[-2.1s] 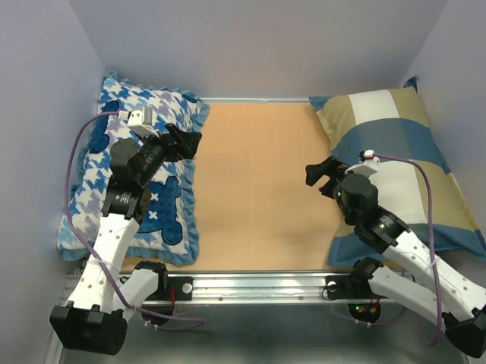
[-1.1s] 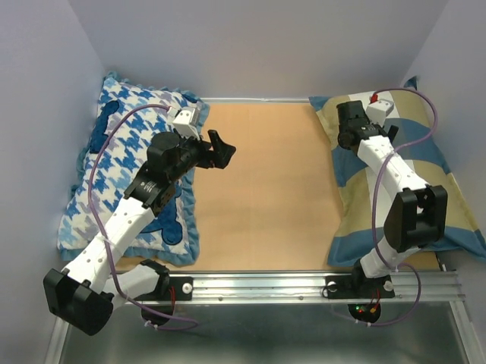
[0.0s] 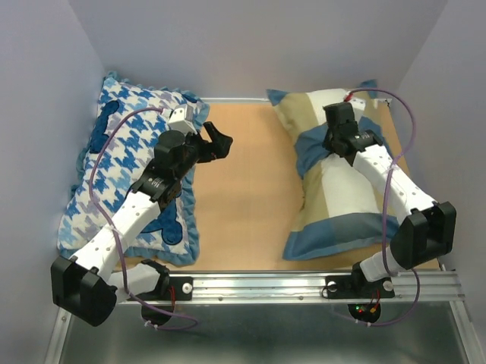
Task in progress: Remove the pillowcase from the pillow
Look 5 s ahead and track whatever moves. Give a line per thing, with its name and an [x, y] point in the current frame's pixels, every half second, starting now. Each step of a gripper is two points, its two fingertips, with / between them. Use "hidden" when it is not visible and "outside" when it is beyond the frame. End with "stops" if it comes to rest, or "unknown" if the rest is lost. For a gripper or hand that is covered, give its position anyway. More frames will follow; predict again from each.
blue, tan and cream checked pillowcase: [339, 173] [308, 180] [308, 180] [299, 156] [281, 144] [283, 145] [283, 144] [284, 143] [285, 149] [279, 146] [279, 146]
robot's left gripper: [209, 142]/[231, 139] [222, 155]/[241, 152] [239, 153]/[239, 153] [250, 108]/[250, 108] [244, 104]/[244, 104] [237, 104]/[237, 104] [240, 102]/[240, 102] [246, 89]/[246, 89] [245, 102]/[270, 105] [243, 132]/[269, 134] [264, 143]/[288, 150]
robot's right gripper: [332, 142]/[332, 142] [296, 147]/[296, 147] [294, 148]/[294, 148] [284, 115]/[284, 115] [265, 115]/[282, 118] [300, 66]/[327, 74] [319, 146]/[343, 156] [318, 148]/[318, 148] [297, 150]/[297, 150] stops

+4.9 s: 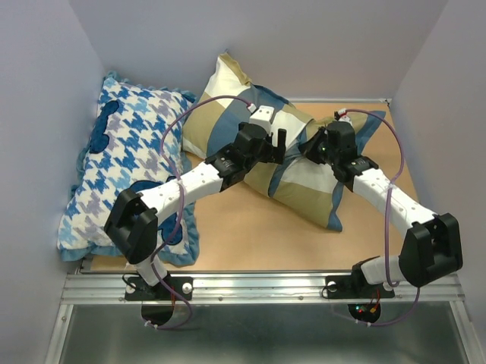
white pillow: hidden hidden [273, 144] [273, 144] [273, 144] [274, 144] [275, 146] [266, 139] stops
robot's left gripper: [261, 143]/[285, 149] [271, 137]/[287, 141] [265, 138]/[265, 138] [250, 137]/[250, 137] [255, 138]/[255, 138] [253, 136]/[253, 136] [251, 132]/[251, 132] [251, 140]/[270, 142] [270, 150]/[296, 155] [278, 152]/[281, 152] [266, 138]/[266, 138]
robot's right gripper: [296, 148]/[296, 148] [297, 149]/[297, 149] [299, 151]/[299, 151] [297, 148]/[310, 153] [274, 150]/[297, 153] [302, 162]/[302, 162] [317, 174]/[317, 174] [292, 166]/[292, 166] [291, 164]/[291, 164] [296, 164]/[296, 164] [309, 159]/[309, 159]

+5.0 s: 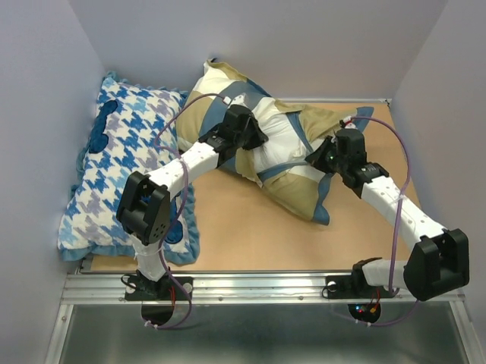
robot's left gripper: [264, 138]/[264, 138] [269, 145]/[269, 145] [272, 144]/[272, 144] [278, 144]/[278, 144] [278, 145]/[278, 145] [269, 138]/[269, 138] [260, 143]/[260, 143] [259, 147]/[271, 146] [263, 162]/[286, 165] [273, 177]/[294, 176] [290, 169]/[290, 169]
robot's right gripper: [309, 159]/[309, 159] [319, 166]/[320, 166] [309, 166]/[324, 173] [286, 169]/[306, 179] [292, 177]/[292, 177] [310, 192]/[310, 192] [313, 188]/[313, 188] [306, 190]/[306, 190] [305, 190]/[305, 190] [305, 190]/[305, 190] [310, 184]/[318, 190]

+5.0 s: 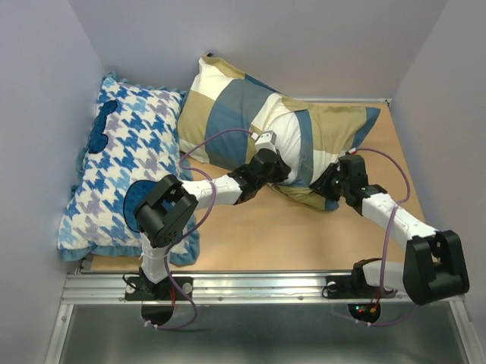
blue, tan and cream checked pillowcase: [273, 134] [273, 134] [273, 134] [277, 136] [273, 135] [272, 131] [272, 132] [270, 135] [270, 144] stops
white pillow: [267, 133] [267, 133] [267, 133] [270, 135] [267, 133] [264, 129] [262, 129] [260, 131] [257, 137] stops
robot's left gripper: [289, 169]/[289, 169] [291, 167]/[291, 167] [292, 167]/[292, 167] [292, 166]/[292, 166] [271, 153]/[271, 153] [250, 148]/[250, 148] [238, 149]/[238, 149] [233, 151]/[233, 151] [253, 171]/[256, 170] [276, 171]/[299, 175] [291, 181]/[316, 182]
robot's right gripper: [310, 186]/[316, 190] [298, 164]/[316, 173] [300, 177]/[314, 184] [315, 182]/[315, 182] [310, 178]/[310, 178] [303, 172]/[303, 172] [303, 174]/[303, 174] [303, 176]/[303, 176] [306, 193]/[306, 193] [318, 191]/[318, 191] [319, 191]/[319, 191]

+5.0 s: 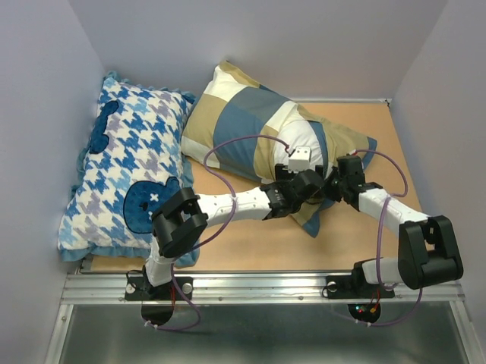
blue, tan and cream checked pillowcase: [271, 143] [271, 141] [272, 137] [273, 138] [273, 145] [270, 149] [260, 154] [260, 157] [261, 158] [271, 158] [275, 148]
white pillow: [260, 136] [259, 135] [257, 131] [254, 130] [249, 132] [241, 136] [236, 140] [238, 142] [241, 145] [251, 155] [266, 165]
robot's left gripper: [291, 181]/[316, 182] [303, 170]/[303, 170] [303, 156]/[303, 156] [284, 149]/[284, 149] [268, 133]/[268, 133] [245, 158]/[245, 158] [247, 173]/[247, 173] [246, 174]/[246, 174] [220, 164]/[220, 164] [194, 162]/[194, 162] [236, 189]/[237, 189]
robot's right gripper: [319, 191]/[319, 191] [317, 188]/[317, 188] [298, 186]/[298, 186] [296, 191]/[296, 191] [295, 194]/[295, 194] [288, 186]/[296, 190] [281, 170]/[296, 172] [286, 170]/[296, 172] [313, 168]/[313, 168] [321, 183]/[321, 183] [336, 168]/[346, 177]

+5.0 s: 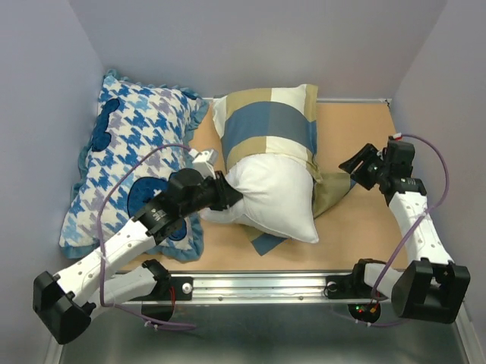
blue, tan and cream checked pillowcase: [275, 147] [271, 141] [259, 143] [245, 147] [246, 149] [243, 146] [247, 144] [253, 147] stops
white pillow: [267, 166] [271, 167] [271, 163] [272, 157] [273, 155] [269, 151] [273, 149] [278, 148] stops
robot's left gripper: [238, 193]/[241, 193] [246, 173]/[262, 174] [249, 193]/[253, 194] [314, 186]/[327, 189] [284, 159]/[303, 159] [278, 178]/[297, 181] [267, 179]/[285, 181] [265, 180]/[286, 183] [284, 177]/[304, 182] [298, 152]/[317, 153] [292, 160]/[292, 160]
robot's right gripper: [337, 165]/[348, 174] [308, 164]/[324, 170] [294, 178]/[313, 182] [293, 136]/[317, 140] [315, 145]/[342, 151] [314, 174]/[323, 178] [322, 157]/[322, 157] [326, 145]/[326, 145] stops

